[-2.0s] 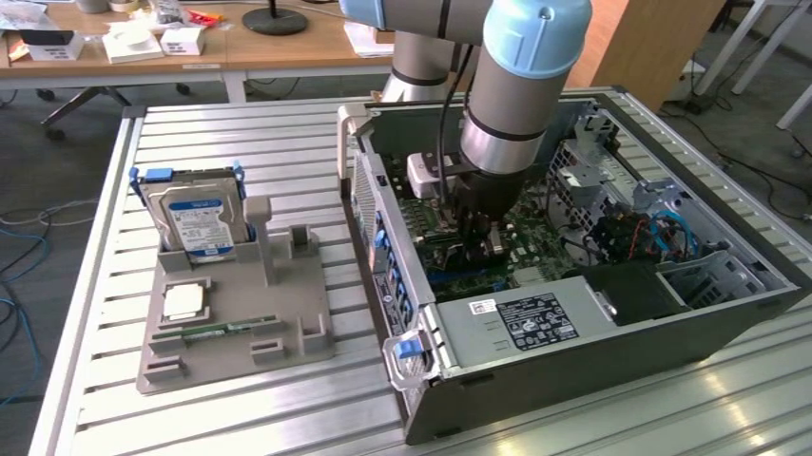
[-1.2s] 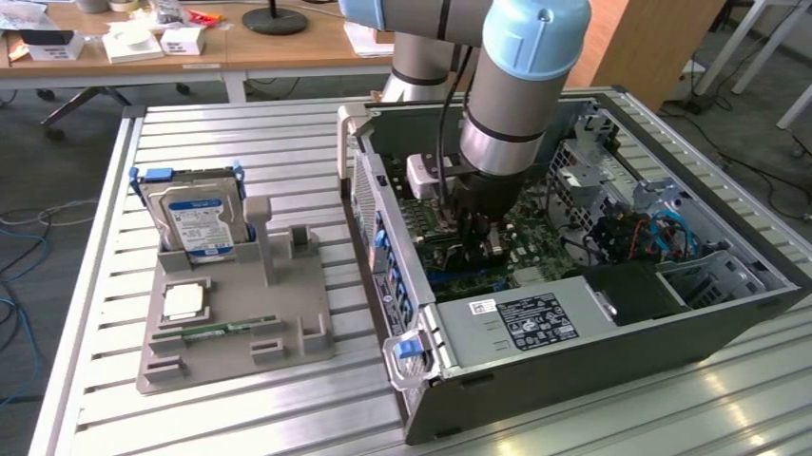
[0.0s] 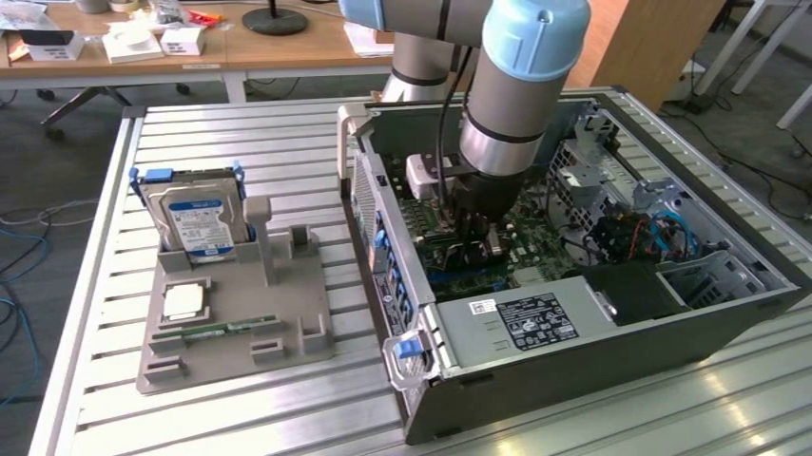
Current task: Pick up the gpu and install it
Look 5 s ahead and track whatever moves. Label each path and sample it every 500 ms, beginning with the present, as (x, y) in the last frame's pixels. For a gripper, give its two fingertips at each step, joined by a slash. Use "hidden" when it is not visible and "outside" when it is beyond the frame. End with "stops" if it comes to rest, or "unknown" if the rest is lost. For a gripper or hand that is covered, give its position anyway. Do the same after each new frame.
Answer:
black robot gripper: (467, 258)/(463, 244) (468, 253)/(465, 239) (471, 246)/(466, 232) (474, 238)/(469, 224) (477, 230)/(471, 216) (479, 223)/(474, 210) (481, 218)/(476, 205) stops

